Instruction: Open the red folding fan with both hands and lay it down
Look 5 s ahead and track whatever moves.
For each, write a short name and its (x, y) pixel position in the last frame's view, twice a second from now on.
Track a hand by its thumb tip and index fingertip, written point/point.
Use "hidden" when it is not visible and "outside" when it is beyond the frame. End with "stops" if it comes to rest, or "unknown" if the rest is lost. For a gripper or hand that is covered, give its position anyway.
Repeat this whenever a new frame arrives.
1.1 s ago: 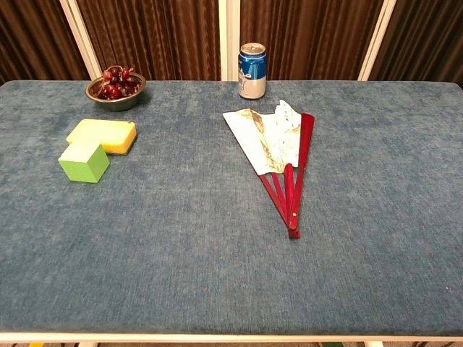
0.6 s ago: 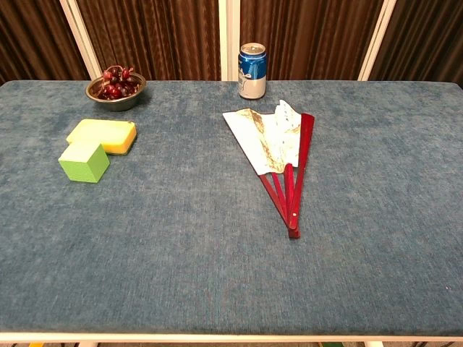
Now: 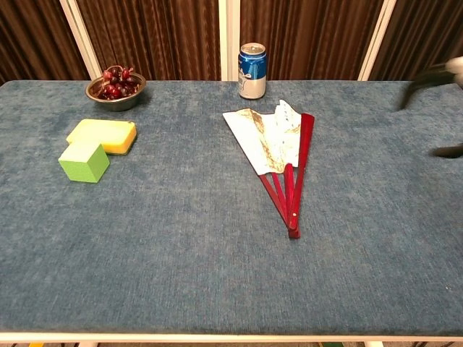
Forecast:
red folding fan: (275, 150) (275, 150) (271, 150) (267, 149) (267, 131) (268, 88) (242, 59) (199, 54) (169, 49) (168, 52) (190, 52)
left robot hand: outside outside outside outside outside outside (84, 77)/(89, 40) (167, 94)/(166, 57) (193, 98)/(183, 78) (192, 85)/(180, 72) (183, 77)/(172, 77)
right robot hand: (430, 153)/(399, 108) (326, 166)/(302, 137) (300, 167)/(280, 147) (293, 161)/(275, 146) (288, 137)/(273, 127) (287, 86)/(281, 78) (272, 51)/(270, 42) (239, 46)/(238, 36) (210, 44)/(212, 34) (202, 46)/(203, 35) (205, 37)/(209, 25)

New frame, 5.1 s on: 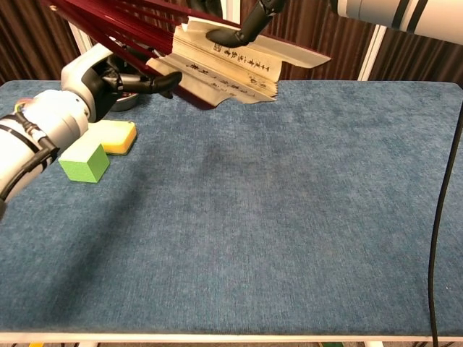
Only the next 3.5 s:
red folding fan: (194, 52) (206, 51) (244, 45) (262, 48) (264, 93) (262, 133) (256, 141) (262, 155)
left robot hand: (181, 76)/(171, 78) (154, 88)/(137, 77) (104, 76)/(90, 64) (82, 70)/(73, 55) (106, 106)/(105, 61) (125, 139)/(131, 61) (94, 131)/(100, 45) (14, 108)/(20, 14)
right robot hand: (206, 35)/(210, 23) (236, 27)/(242, 13) (295, 23)/(305, 10) (330, 48)/(330, 36) (351, 99)/(328, 57) (376, 148)/(329, 75) (417, 151)/(369, 80) (462, 90)/(436, 36)

